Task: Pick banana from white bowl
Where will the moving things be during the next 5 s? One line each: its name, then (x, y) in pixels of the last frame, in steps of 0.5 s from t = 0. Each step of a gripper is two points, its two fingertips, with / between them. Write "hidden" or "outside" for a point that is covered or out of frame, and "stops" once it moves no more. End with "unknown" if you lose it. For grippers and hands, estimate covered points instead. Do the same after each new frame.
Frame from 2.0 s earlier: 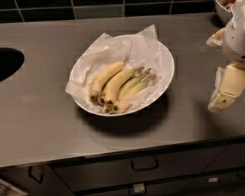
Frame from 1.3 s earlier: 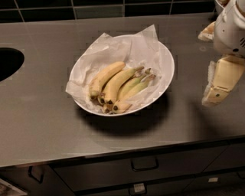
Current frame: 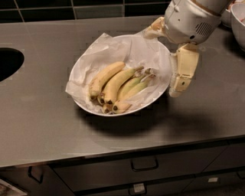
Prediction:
robot gripper: (144, 36)/(173, 95) (132, 34)/(159, 87) (123, 33)/(149, 82) (117, 33)/(143, 79) (114, 32)/(138, 78) (110, 41)/(129, 79) (105, 49)/(122, 80) (97, 56)/(110, 81) (96, 61)/(106, 81) (97, 62)/(106, 81) (99, 62)/(108, 81)

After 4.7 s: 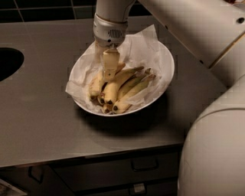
robot gripper: (98, 62)/(108, 81) (99, 62)/(108, 81) (99, 62)/(108, 80) (98, 62)/(106, 78) (97, 62)/(105, 78) (99, 65)/(106, 79) (100, 66)/(107, 80) (101, 67)/(108, 80) stops

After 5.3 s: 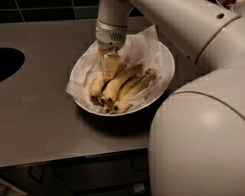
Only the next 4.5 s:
yellow banana with brown spots: (105, 77) (105, 77) (105, 77) (105, 77) (104, 77) (104, 77) (103, 75) (105, 69) (109, 60) (112, 54)
robot gripper: (101, 71)/(107, 80) (102, 71)/(107, 80) (102, 71)/(107, 80) (102, 71)/(107, 80) (103, 69)/(108, 78) (104, 66)/(108, 76) (102, 64)/(108, 73) (103, 57)/(109, 67) (105, 46)/(111, 57) (106, 39)/(112, 51)

